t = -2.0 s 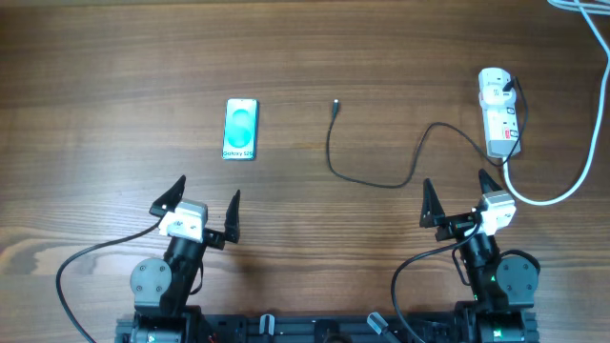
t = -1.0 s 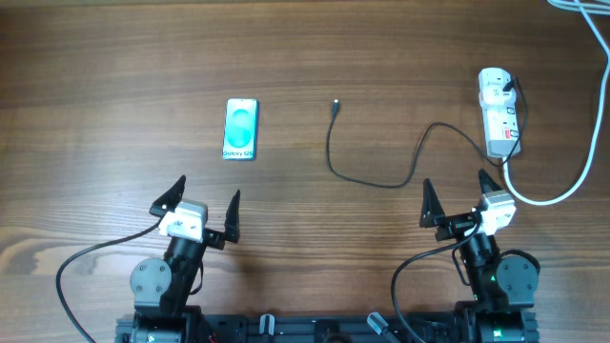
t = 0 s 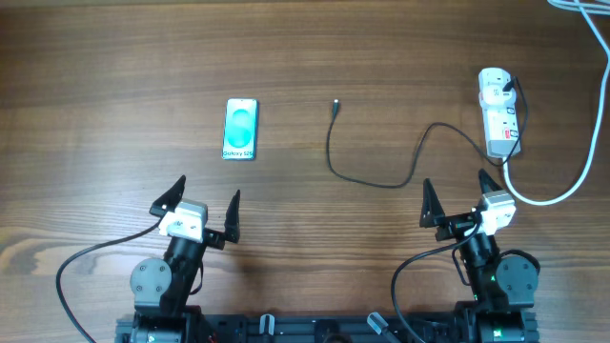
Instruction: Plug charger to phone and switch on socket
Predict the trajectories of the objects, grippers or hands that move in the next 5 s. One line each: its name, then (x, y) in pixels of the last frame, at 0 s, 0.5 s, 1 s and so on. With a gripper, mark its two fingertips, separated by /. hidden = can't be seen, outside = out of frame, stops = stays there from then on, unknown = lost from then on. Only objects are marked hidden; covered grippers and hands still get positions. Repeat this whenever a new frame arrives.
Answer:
robot's left gripper: (187, 177)/(237, 191) (186, 177)/(237, 191) (184, 170)/(236, 186) (185, 118)/(237, 128) (237, 122)/(277, 122) (239, 123)/(280, 116) (230, 130)/(270, 128) (222, 123)/(261, 122) (225, 126)/(261, 127) (231, 127)/(256, 127) (228, 130)/(254, 129)

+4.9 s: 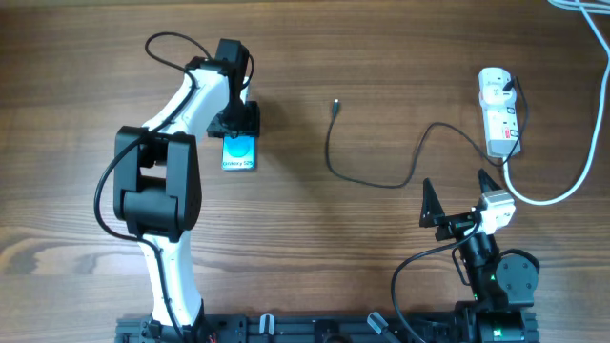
blue Galaxy S25 phone: (240, 139) (243, 120) (261, 117) (288, 123) (311, 123) (316, 111) (316, 111) (315, 111) (312, 112) (302, 115) (286, 120)
robot's left gripper: (229, 135)/(254, 135) (232, 115)/(259, 111) (250, 117)/(276, 106) (278, 129)/(297, 106) (303, 130)/(314, 97) (309, 130)/(316, 93) (310, 128)/(317, 91) (307, 130)/(314, 94) (304, 131)/(310, 95) (304, 131)/(310, 95) (261, 139)/(267, 108)
robot's right gripper: (427, 180)/(478, 170) (427, 180)/(478, 170) (427, 179)/(477, 171) (429, 178)/(475, 172) (429, 177)/(475, 173) (424, 179)/(463, 180) (422, 182)/(445, 201) (400, 187)/(420, 199) (411, 178)/(451, 195) (435, 124)/(486, 131) (388, 118)/(418, 123)

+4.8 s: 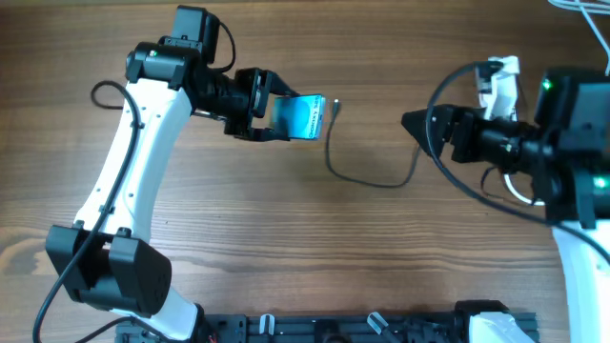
blue Galaxy S25 phone: (295, 117) (272, 125) (248, 133) (247, 130) (248, 128) (285, 112) (350, 97) (377, 116) (358, 95) (342, 98) (328, 101)
robot's left gripper: (289, 133)/(296, 100) (242, 146)/(248, 116) (240, 149)/(246, 119) (239, 149)/(246, 119) (240, 135)/(240, 134) (239, 136)/(243, 131) (243, 126)/(252, 120) (271, 100)/(278, 95) (313, 91)/(318, 87) (318, 96)/(327, 84) (323, 99)/(329, 91)
robot's right gripper: (403, 119)/(438, 120) (327, 119)/(353, 121) (254, 133)/(273, 139) (249, 130)/(256, 136) (254, 122)/(255, 122) (271, 123)/(272, 123) (401, 105)/(402, 105) (383, 122)/(383, 123) (368, 97)/(367, 97) (347, 106)/(346, 107) (329, 108)/(328, 109)

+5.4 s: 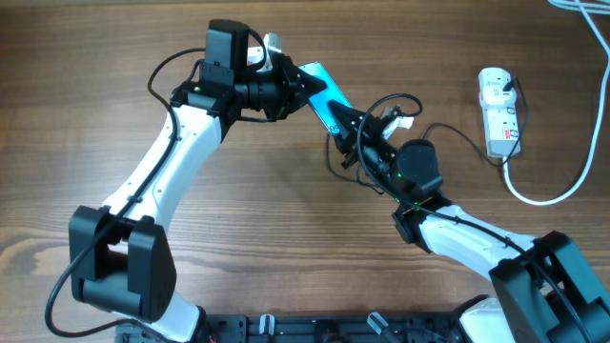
blue Galaxy S25 phone: (326, 98) (317, 99) (300, 103) (246, 122) (240, 125) (240, 127) (241, 128) (241, 130) stops
black charger cable: (416, 160) (416, 160) (416, 160) (416, 160) (416, 160) (416, 160) (416, 160) (416, 160) (422, 167) (428, 175) (421, 180)
robot's left gripper: (324, 89)/(325, 87) (324, 87)/(325, 86) (295, 91)/(295, 91) (239, 112)/(240, 111) (236, 115)/(237, 115) (236, 117)/(237, 116) (236, 118)/(237, 117) stops
robot's right gripper: (329, 105)/(329, 106) (326, 105)/(320, 117) (330, 105)/(324, 135) (313, 154)/(338, 175) (323, 92)/(370, 102) (327, 106)/(347, 110) (330, 101)/(340, 103) (331, 105)/(340, 108) (340, 119)/(341, 119) (357, 137)/(359, 137) (358, 147)/(358, 146)

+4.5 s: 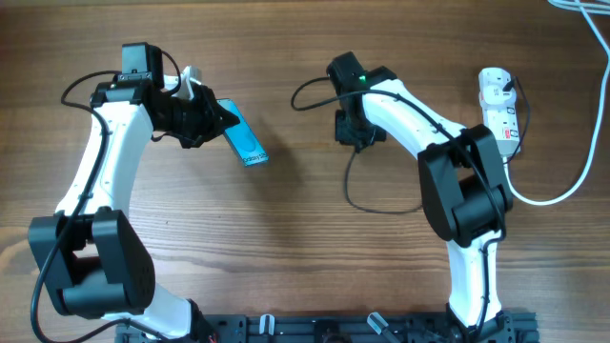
blue Galaxy S25 phone: (242, 132) (241, 134) (241, 135) (247, 125) (262, 106) (270, 110) (274, 112) (279, 115) stops
black charger cable: (429, 175) (420, 180) (411, 186) (400, 195) (386, 205) (383, 200) (384, 197) (385, 197) (387, 196) stops
robot's left gripper: (237, 123)/(237, 122) (237, 123)/(238, 122) (237, 124)/(238, 123) (250, 113)/(251, 113) (262, 91)/(262, 91) (277, 98)/(277, 97) (277, 98)/(277, 97) (284, 101)/(284, 100) (284, 101)/(284, 100) (283, 100)/(283, 99) (280, 98)/(279, 97)
robot's right gripper: (357, 141)/(361, 141) (357, 146)/(358, 146) (357, 134)/(358, 134) (314, 189)/(314, 189) (283, 195)/(283, 194) (283, 185)/(283, 185) (286, 182)/(287, 182) (287, 182)/(287, 182) (290, 182)/(290, 182) (300, 187)/(300, 187) (298, 180)/(298, 180)

